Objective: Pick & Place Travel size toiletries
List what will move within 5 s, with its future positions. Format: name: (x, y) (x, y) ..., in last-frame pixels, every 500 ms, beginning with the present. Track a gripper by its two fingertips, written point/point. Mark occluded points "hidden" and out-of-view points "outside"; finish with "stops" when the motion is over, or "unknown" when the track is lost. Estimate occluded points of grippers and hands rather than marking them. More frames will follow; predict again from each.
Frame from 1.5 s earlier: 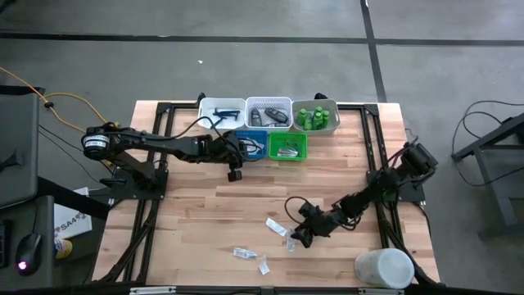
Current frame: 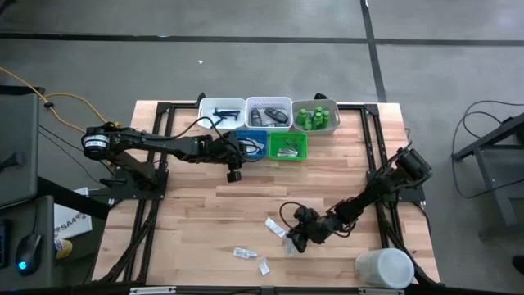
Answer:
clear plastic sachet: (289, 243) (293, 241) (296, 238) (300, 218) (295, 193) (293, 187) (291, 181) (290, 177) (289, 174) (287, 167) (281, 161)
robot's left gripper: (247, 155)/(247, 160) (246, 155)/(247, 161) (246, 155)/(247, 161) (247, 155)/(248, 160) (247, 156)/(249, 161) (247, 156)/(249, 161) (247, 156)/(249, 161) (247, 156)/(249, 161) (247, 156)/(249, 161) (257, 157)/(259, 166) (268, 158)/(269, 169)
robot's right gripper: (288, 235)/(290, 233) (290, 235)/(290, 235) (294, 229)/(294, 229) (297, 207)/(297, 207) (294, 187)/(294, 187) (291, 176)/(291, 176) (289, 169)/(289, 169) (288, 167)/(288, 167) (290, 165)/(290, 165) (290, 162)/(290, 162) (285, 156)/(285, 156)

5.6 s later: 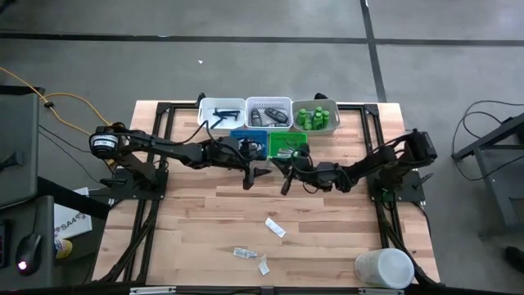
clear plastic sachet: (269, 162) (266, 162) (264, 161) (252, 147) stops
robot's left gripper: (270, 160)/(271, 171) (269, 167)/(269, 168) (265, 164)/(265, 164) (250, 144)/(250, 144) (245, 141)/(246, 145) (246, 142)/(248, 148) (243, 149)/(244, 155) stops
robot's right gripper: (272, 160)/(272, 160) (270, 158)/(270, 158) (268, 162)/(271, 157) (270, 168)/(277, 154) (271, 168)/(278, 156) (276, 206)/(274, 191) (280, 222)/(273, 208) (279, 236)/(269, 225) (280, 234)/(271, 223) (281, 229)/(275, 222) (280, 228)/(279, 227)

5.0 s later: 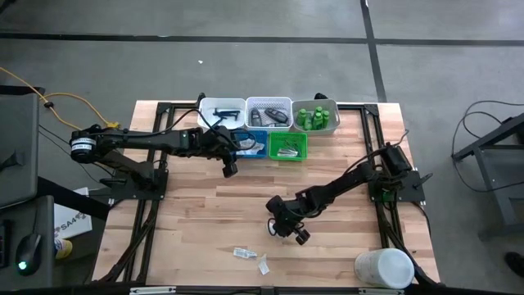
white sachet: (275, 229) (274, 224) (279, 197) (279, 195) (279, 193) (277, 195) (271, 194) (267, 192) (266, 190) (264, 185) (256, 163)
robot's left gripper: (241, 150)/(242, 156) (239, 151)/(241, 156) (241, 153)/(243, 159) (250, 164)/(251, 170) (256, 166)/(256, 175) (267, 173)/(264, 188) (268, 179)/(263, 194) (267, 186)/(261, 201) (266, 188)/(263, 196) (264, 191)/(264, 192) (261, 164)/(261, 164)
robot's right gripper: (280, 228)/(279, 227) (280, 225)/(280, 225) (280, 198)/(280, 198) (284, 198)/(284, 198) (282, 196)/(282, 196) (281, 199)/(281, 199) (275, 198)/(275, 198) (271, 191)/(271, 191) (270, 188)/(270, 188) (270, 188)/(270, 187) (274, 187)/(272, 174)

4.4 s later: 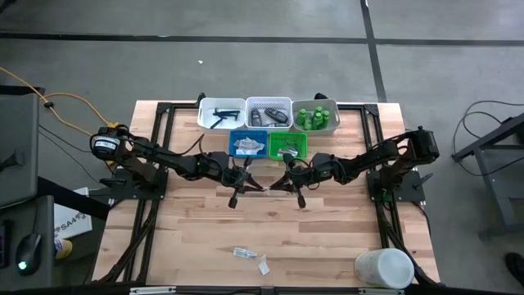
white sachet: (265, 189) (258, 167) (251, 145) stops
robot's left gripper: (264, 191)/(264, 192) (264, 173)/(264, 173) (249, 146)/(249, 146) (247, 143)/(249, 150) (241, 174)/(241, 181) (234, 205)/(237, 210) (235, 224)/(240, 228) (244, 239)/(250, 244) (239, 250)/(246, 253) (236, 250)/(243, 253) (228, 254)/(235, 257)
robot's right gripper: (270, 188)/(270, 188) (273, 188)/(271, 176) (276, 185)/(275, 171) (276, 186)/(275, 172) (281, 201)/(279, 188) (283, 206)/(280, 192) (286, 211)/(284, 198) (296, 228)/(294, 215) (308, 246)/(304, 231) (313, 251)/(308, 237) (313, 251)/(308, 237)

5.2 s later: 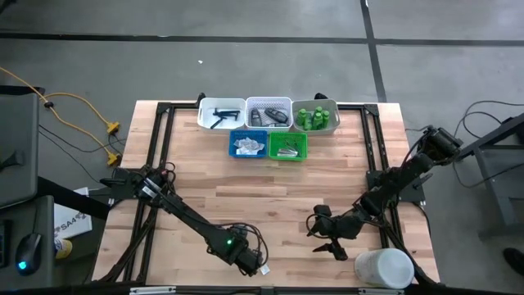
robot's left gripper: (227, 254)/(234, 256) (227, 254)/(229, 255) (236, 231)/(236, 231) (245, 166)/(245, 166) (247, 150)/(247, 150) (245, 140)/(245, 140) (243, 142)/(248, 147) (249, 177)/(254, 183) (259, 226)/(264, 232) (259, 248)/(264, 254) (262, 251)/(267, 257)
robot's right gripper: (313, 251)/(308, 237) (313, 251)/(308, 237) (313, 251)/(308, 237) (306, 244)/(303, 229) (305, 242)/(302, 227) (299, 232)/(298, 217) (299, 230)/(297, 216) (303, 237)/(300, 223) (304, 238)/(301, 223) (316, 250)/(312, 235) (322, 256)/(318, 241)

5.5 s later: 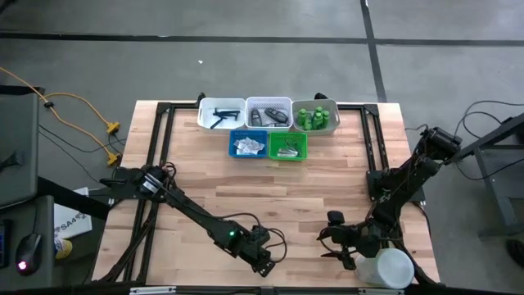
robot's left gripper: (260, 254)/(265, 260) (258, 257)/(261, 261) (260, 249)/(260, 249) (248, 182)/(248, 182) (235, 145)/(235, 145) (248, 136)/(248, 136) (248, 138)/(253, 142) (248, 137)/(254, 143) (245, 140)/(251, 146) (232, 153)/(235, 161) (217, 150)/(220, 158)
robot's right gripper: (321, 256)/(318, 240) (321, 255)/(317, 239) (321, 255)/(317, 240) (315, 245)/(314, 230) (306, 228)/(308, 214) (303, 219)/(306, 205) (303, 216)/(306, 202) (301, 217)/(304, 204) (298, 214)/(302, 201) (311, 202)/(310, 187) (323, 183)/(319, 169)

